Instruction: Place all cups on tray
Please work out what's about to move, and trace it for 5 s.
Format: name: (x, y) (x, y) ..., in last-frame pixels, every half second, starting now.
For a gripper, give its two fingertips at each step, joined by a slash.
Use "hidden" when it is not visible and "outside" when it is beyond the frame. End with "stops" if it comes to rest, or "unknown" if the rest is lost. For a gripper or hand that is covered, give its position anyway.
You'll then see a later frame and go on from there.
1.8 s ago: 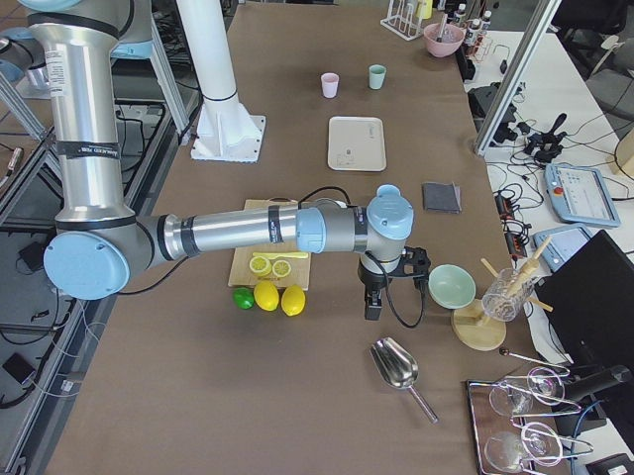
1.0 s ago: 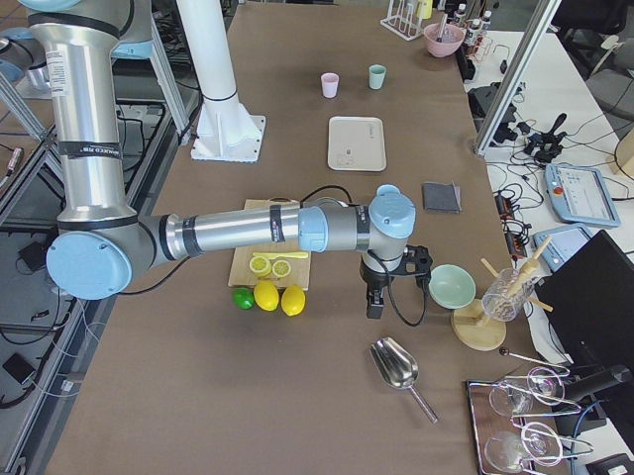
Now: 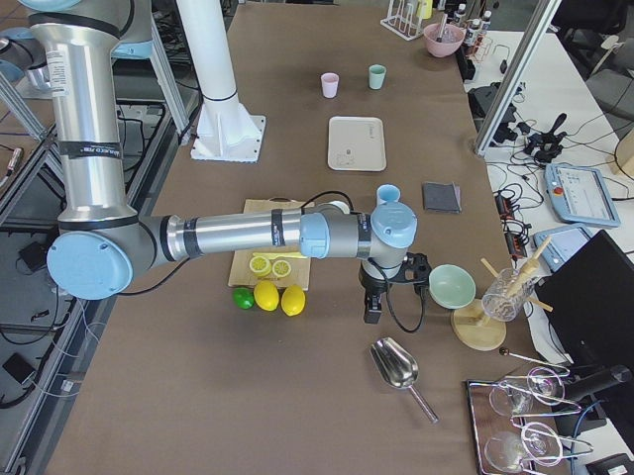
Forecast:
robot's left gripper: outside outside outside outside outside outside outside outside/(372, 6) (379, 19)/(381, 28) (372, 45)/(372, 54) (370, 54)/(370, 64)

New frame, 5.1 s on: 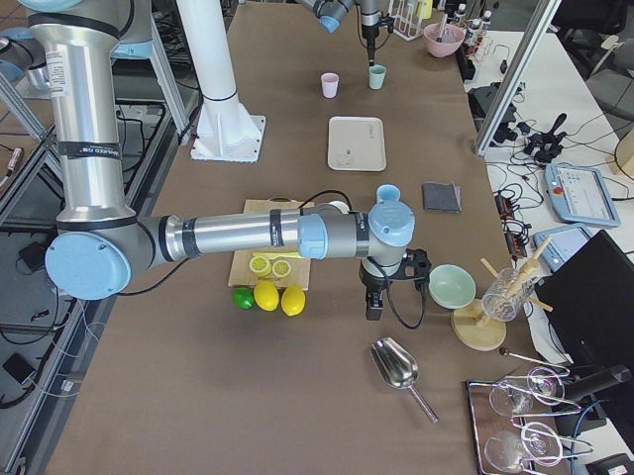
mint green cup: (376, 76) (376, 76) (377, 76) (384, 73) (391, 69) (394, 70) (384, 88) (374, 106) (370, 114) stops
robot's left gripper: (370, 54)/(370, 65) (373, 58)/(373, 68) (375, 63)/(375, 70) (377, 69)/(377, 70) (383, 64)/(383, 64) (395, 60)/(395, 61) (385, 82)/(385, 83) (370, 102)/(370, 103) (367, 106)/(368, 107) (367, 105)/(369, 108) (376, 81)/(380, 92)
robot's right gripper: (370, 281)/(370, 314) (369, 281)/(370, 314) (369, 281)/(370, 314) (370, 281)/(370, 314) (370, 281)/(370, 315) (369, 281)/(370, 315) (370, 280)/(371, 313) (371, 279)/(372, 312) (371, 279)/(372, 312) (372, 277)/(373, 310) (386, 235)/(387, 265)

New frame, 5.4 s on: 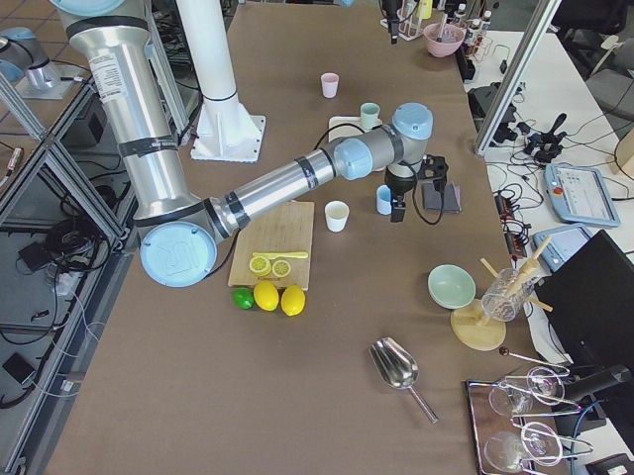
cream white cup: (337, 216) (337, 216) (337, 216) (337, 216) (337, 216) (337, 216) (337, 216) (337, 216) (337, 216) (339, 208) (343, 192)
robot's left gripper: (389, 30)/(392, 41) outside outside outside outside outside/(402, 0) outside stops
robot's right gripper: (393, 193)/(394, 220) (371, 186)/(371, 213) (368, 181)/(368, 208) (368, 179)/(369, 206) (367, 187)/(367, 209) (353, 191)/(354, 212) (342, 211)/(343, 233) (336, 211)/(336, 233) (333, 214)/(333, 231) (336, 216)/(336, 216) (348, 195)/(348, 195)

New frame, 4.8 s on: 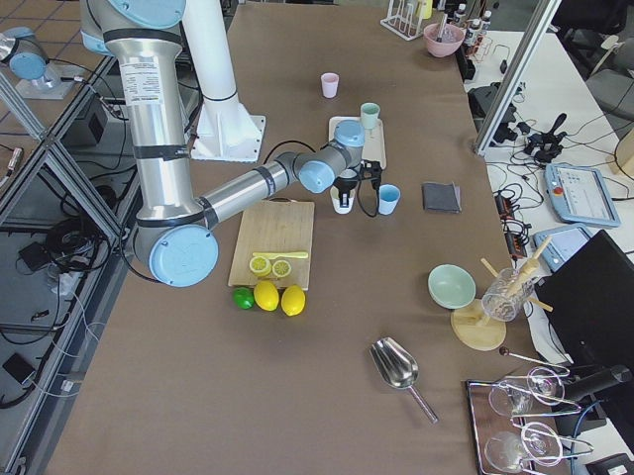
cream white cup: (343, 198) (344, 180) (345, 163) (346, 146) (346, 146) stops
robot's left gripper: outside outside outside/(397, 1) (384, 4)/(384, 14) (360, 15)/(359, 24) (347, 29)/(346, 38) (339, 43)/(340, 52) (331, 58)/(331, 69) (328, 66)/(328, 76) (328, 76)/(327, 81) (330, 75)/(330, 75)
robot's right gripper: (342, 205)/(343, 205) (357, 171)/(357, 172) (352, 146)/(352, 147) (345, 147)/(345, 148) (346, 150)/(346, 150) (347, 153)/(347, 154) (352, 140)/(352, 154) (365, 129)/(363, 149) (370, 138)/(368, 158) (373, 142)/(370, 162) (376, 144)/(373, 164)

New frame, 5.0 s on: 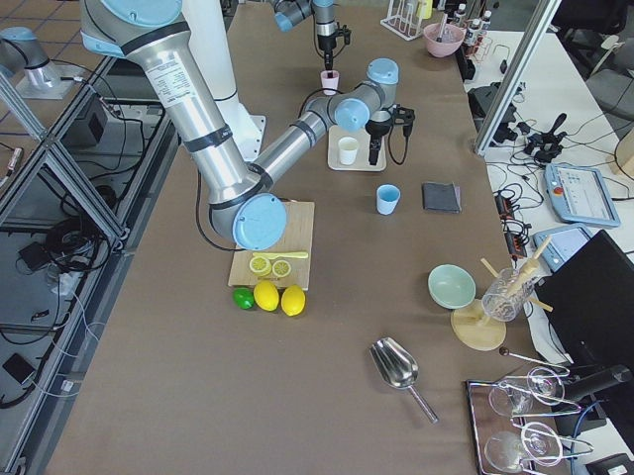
pink cup: (330, 82) (333, 92) (337, 102) (339, 111) (341, 117) stops
light blue cup: (387, 199) (387, 199) (387, 199) (387, 199) (387, 199) (387, 199) (387, 199) (387, 199) (387, 199) (388, 196) (392, 184)
robot's left gripper: (330, 76)/(329, 76) (345, 77)/(345, 77) (340, 93)/(340, 93) (337, 107)/(337, 108) (340, 115)/(340, 115) (344, 107)/(344, 115) (349, 84)/(349, 96) (355, 71)/(355, 83) stops
robot's right gripper: (376, 144)/(373, 164) (379, 149)/(375, 170) (384, 167)/(381, 188) (392, 178)/(391, 198) (394, 178)/(393, 199) (395, 179)/(393, 200) (400, 184)/(399, 204) (398, 193)/(398, 213) (393, 193)/(392, 214) (384, 199)/(383, 218) (383, 204)/(383, 208)

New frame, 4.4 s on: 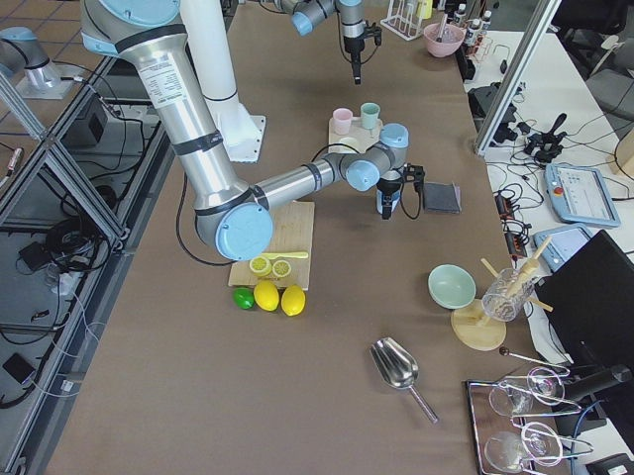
light blue cup: (387, 199) (391, 186) (394, 174) (396, 162) (388, 157) (380, 151) (376, 149) (375, 150) (373, 150) hidden hidden
robot's left gripper: (356, 71)/(357, 83) (356, 71)/(357, 83) (358, 70)/(358, 82) (365, 62)/(365, 74) (370, 55)/(369, 67) (372, 50)/(372, 63) (373, 49)/(373, 62) (373, 49)/(373, 62) (374, 48)/(373, 61) (382, 34)/(381, 46) (392, 9)/(390, 20)
robot's right gripper: (385, 199)/(385, 218) (382, 203)/(382, 212) (392, 194)/(392, 195) (395, 165)/(395, 166) (381, 151)/(381, 151) (377, 155)/(377, 155) (374, 153)/(374, 154) (371, 152)/(370, 155) (378, 136)/(375, 152) (386, 128)/(383, 147) (388, 185)/(389, 209)

